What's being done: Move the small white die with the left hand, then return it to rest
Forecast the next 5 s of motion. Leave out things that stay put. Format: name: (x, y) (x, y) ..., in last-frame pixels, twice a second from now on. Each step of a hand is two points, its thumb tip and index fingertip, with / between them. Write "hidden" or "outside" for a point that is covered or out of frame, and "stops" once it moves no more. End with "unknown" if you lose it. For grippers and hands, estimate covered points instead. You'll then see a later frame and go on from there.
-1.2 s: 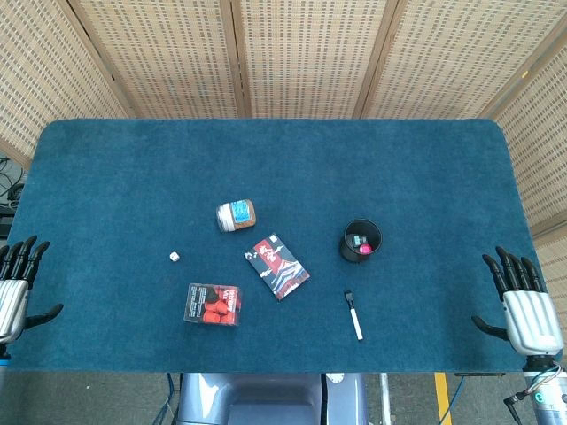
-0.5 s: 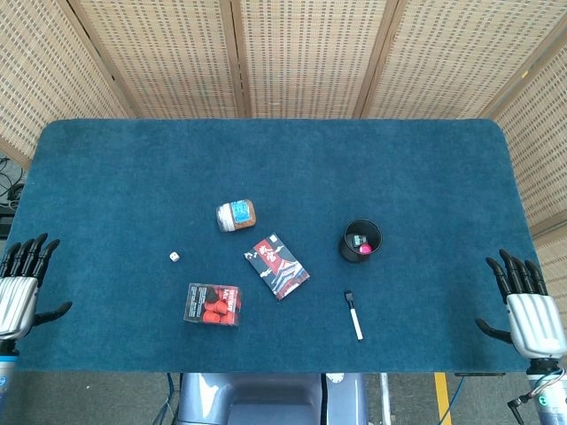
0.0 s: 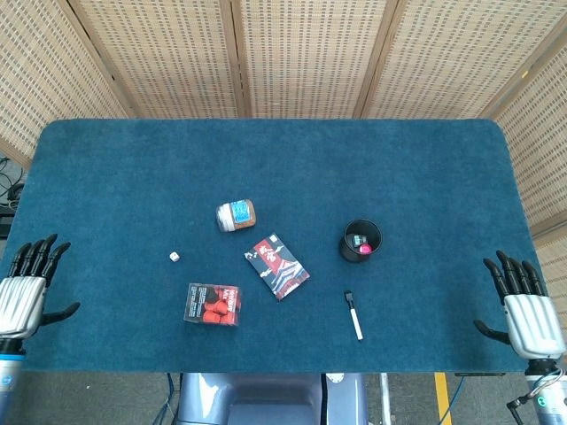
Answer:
small white die: (175, 257) (175, 257) (175, 257) (175, 257) (175, 257) (175, 257) (175, 257) (174, 257) (176, 256) (179, 225) (188, 194)
left robot hand: (79, 304)/(70, 243) (93, 295)/(98, 251) (116, 273)/(126, 248) (140, 263)/(151, 245) (160, 260)/(171, 246) (168, 261)/(178, 251) (171, 261)/(180, 253) (172, 261)/(179, 255) (174, 260)/(181, 253) (176, 230)/(184, 221) (186, 199)/(193, 190)
right robot hand: (474, 321)/(485, 259) (475, 320)/(487, 258) (477, 319)/(489, 257) (479, 317)/(493, 256) (480, 316)/(495, 255) stops

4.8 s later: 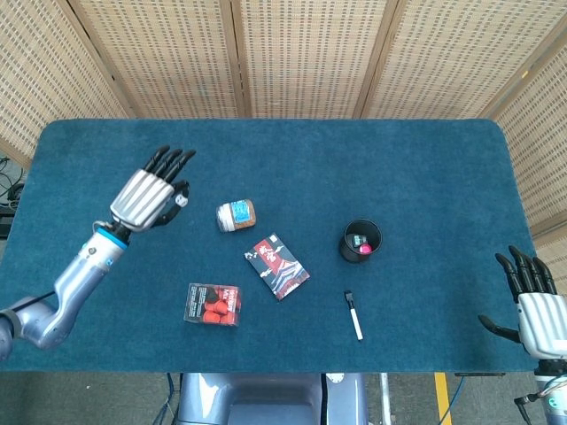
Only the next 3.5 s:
small white die: (181, 200) (204, 182) (210, 185) (224, 267) (232, 280) stops
left robot hand: (178, 205)/(185, 196) (201, 187)/(208, 178) (207, 189)/(215, 167) (196, 200)/(220, 143) (183, 213)/(209, 153) (151, 251)/(169, 192) (123, 287)/(130, 229) (114, 304)/(116, 246)
right robot hand: (478, 316)/(496, 254) (481, 315)/(499, 253) (480, 315)/(498, 253) (480, 315)/(498, 253) (479, 316)/(496, 254) (475, 318)/(491, 256) (471, 320)/(484, 258) (470, 320)/(481, 258)

